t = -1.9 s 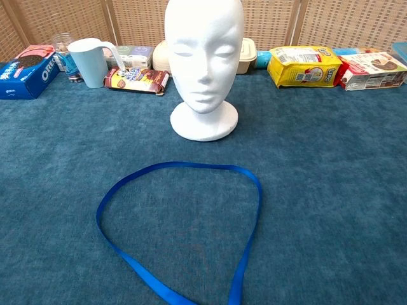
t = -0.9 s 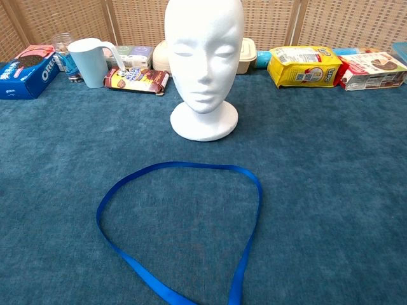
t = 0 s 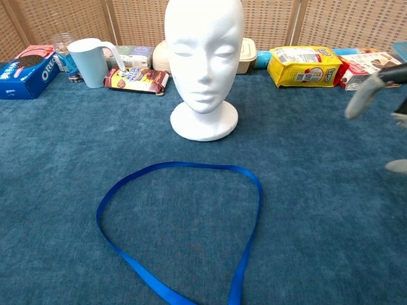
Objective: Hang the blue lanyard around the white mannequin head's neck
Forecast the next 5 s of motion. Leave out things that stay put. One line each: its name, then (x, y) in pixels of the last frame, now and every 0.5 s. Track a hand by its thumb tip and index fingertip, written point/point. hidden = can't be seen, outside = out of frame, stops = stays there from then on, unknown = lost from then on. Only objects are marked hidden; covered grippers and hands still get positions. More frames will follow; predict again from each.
right robot hand: (388, 166)/(350, 114) (335, 184)/(301, 152) (314, 190)/(280, 166) (303, 196)/(268, 176) (285, 202)/(250, 186) (274, 212)/(241, 197) (274, 216)/(246, 203) (276, 217)/(251, 206) (272, 215)/(251, 205) (265, 213)/(248, 205) (258, 209)/(245, 203)

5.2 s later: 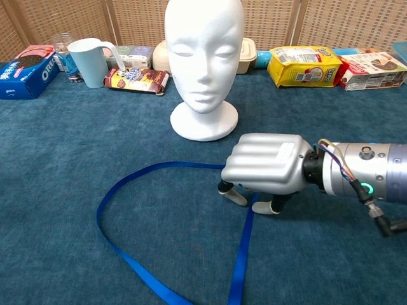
left robot hand: outside outside outside outside outside outside outside (36, 190)/(55, 151) (59, 204)/(76, 170) (69, 217)/(83, 188) (79, 221)/(90, 199)
right robot hand: (255, 207)/(244, 203) (259, 205)/(250, 201) (264, 208)/(256, 205) (262, 210)/(256, 208) (259, 209)/(253, 207) (260, 203)/(255, 201) (261, 197)/(256, 193) stops

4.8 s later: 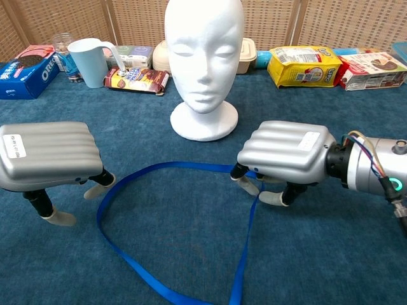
left robot hand: (73, 221)/(87, 196) (87, 220)/(93, 203) (94, 220)/(98, 206) (98, 220)/(105, 206) (97, 218)/(113, 202) (100, 218)/(118, 201) (99, 220)/(118, 203) (99, 220)/(107, 205) (101, 218)/(99, 205) (103, 206)/(88, 196) (101, 197)/(84, 187)
right robot hand: (262, 196)/(257, 193) (261, 198)/(256, 193) (262, 197)/(257, 193) (263, 196)/(258, 192) (263, 194)/(258, 190) (262, 194)/(257, 190) (262, 193)/(257, 189) (262, 193)/(258, 189) (262, 194)/(257, 189) (256, 190)/(251, 186) (254, 181)/(249, 176)

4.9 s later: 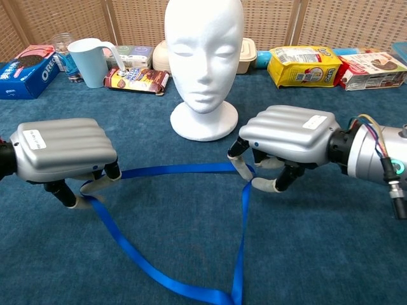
blue lanyard with badge: (182, 232) (182, 230) (188, 205) (193, 127) (200, 69) (210, 50) (211, 39) (214, 33) (214, 30) (207, 30) (204, 30)
left robot hand: (101, 200)/(84, 190) (100, 186)/(82, 177) (89, 143)/(67, 132) (67, 72)/(44, 55) outside outside outside outside outside outside outside
right robot hand: (254, 182)/(249, 177) (255, 175)/(250, 170) (262, 141)/(256, 135) (291, 43)/(282, 38) outside outside outside outside outside outside outside

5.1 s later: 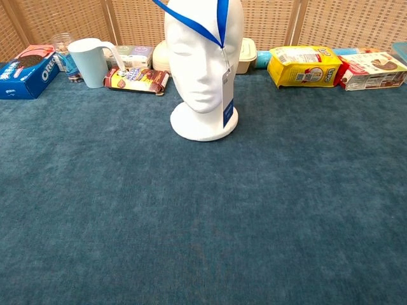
blue lanyard with badge: (204, 30) (205, 28) (209, 29) (211, 32) (211, 35) (209, 39) (205, 56) (208, 126) (205, 140) stops
robot's left hand: outside outside outside outside outside outside outside (83, 5) (82, 10) outside outside

